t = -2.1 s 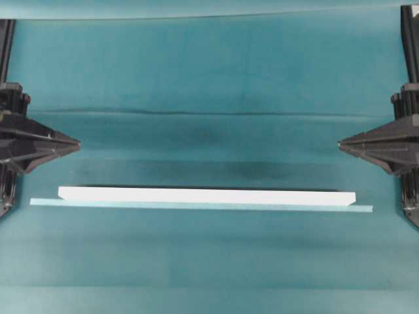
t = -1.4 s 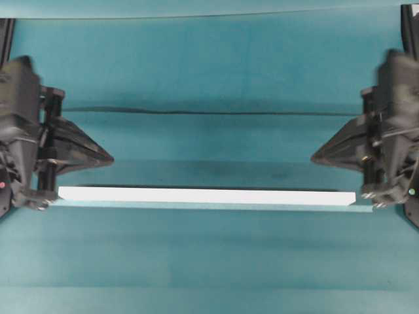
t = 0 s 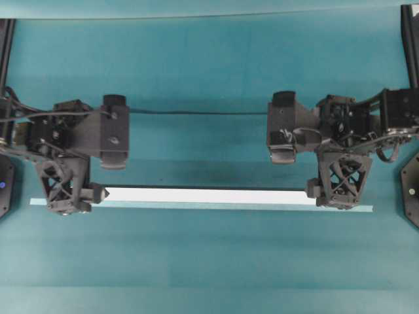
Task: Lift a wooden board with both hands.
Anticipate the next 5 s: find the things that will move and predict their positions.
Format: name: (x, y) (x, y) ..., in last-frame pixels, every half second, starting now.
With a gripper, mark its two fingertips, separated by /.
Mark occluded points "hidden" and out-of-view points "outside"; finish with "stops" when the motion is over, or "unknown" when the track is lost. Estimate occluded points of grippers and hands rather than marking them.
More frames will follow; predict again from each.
long white wooden board: (207, 196) (207, 196) (207, 196) (207, 196) (207, 196) (207, 196) (207, 194) (207, 192) (207, 193) (207, 193) (205, 185)
left gripper: (107, 150)/(107, 194) (111, 156)/(111, 197) (116, 161)/(116, 201) (120, 166)/(120, 205) (120, 171)/(120, 208) (120, 175)/(120, 212) (119, 180)/(119, 205) (119, 185)/(119, 198) (118, 185)/(118, 199) (117, 185)/(117, 198) (110, 177)/(110, 191)
right gripper: (309, 147)/(309, 190) (303, 157)/(303, 199) (297, 167)/(296, 207) (291, 177)/(290, 215) (289, 178)/(288, 215) (287, 178)/(285, 215) (287, 182)/(286, 207) (287, 186)/(287, 199) (286, 187)/(286, 200) (286, 187)/(286, 200) (288, 179)/(288, 193)

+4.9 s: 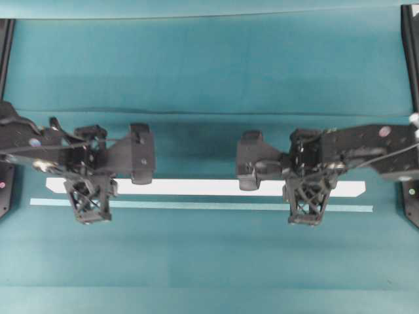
long white wooden board: (206, 187) (202, 173) (202, 159) (203, 144) (203, 129) (205, 126) (207, 130) (209, 142) (211, 155) (209, 171) (206, 184)
left gripper: (113, 179)/(113, 193) (97, 165)/(97, 180) (88, 151)/(88, 167) (78, 136)/(78, 155) (68, 122)/(68, 142) (72, 116)/(72, 137) (80, 118)/(80, 139) (92, 132)/(92, 151) (104, 146)/(104, 163) (113, 162)/(113, 177) (120, 175)/(120, 189)
right gripper: (287, 181)/(287, 195) (292, 166)/(292, 182) (300, 150)/(300, 167) (308, 133)/(308, 152) (316, 117)/(316, 138) (316, 116)/(316, 137) (312, 121)/(312, 141) (303, 134)/(303, 152) (294, 147)/(294, 164) (284, 165)/(284, 180) (274, 180)/(274, 194)

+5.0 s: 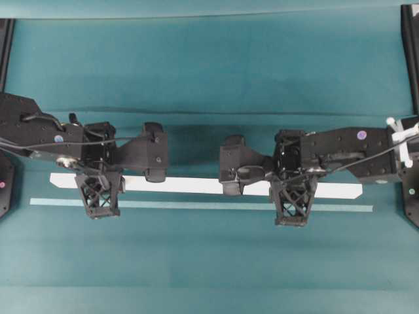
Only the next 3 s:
long white wooden board: (206, 186) (206, 189) (207, 193) (208, 194) (207, 196) (210, 195) (212, 194)
left gripper: (120, 177)/(120, 190) (124, 181)/(124, 195) (126, 186)/(126, 199) (127, 188)/(127, 201) (126, 188)/(126, 202) (128, 186)/(128, 203) (126, 179)/(126, 209)
right gripper: (273, 182)/(273, 196) (273, 185)/(273, 199) (273, 188)/(273, 201) (272, 188)/(272, 201) (272, 190)/(272, 203) (272, 185)/(271, 210) (273, 179)/(271, 215)

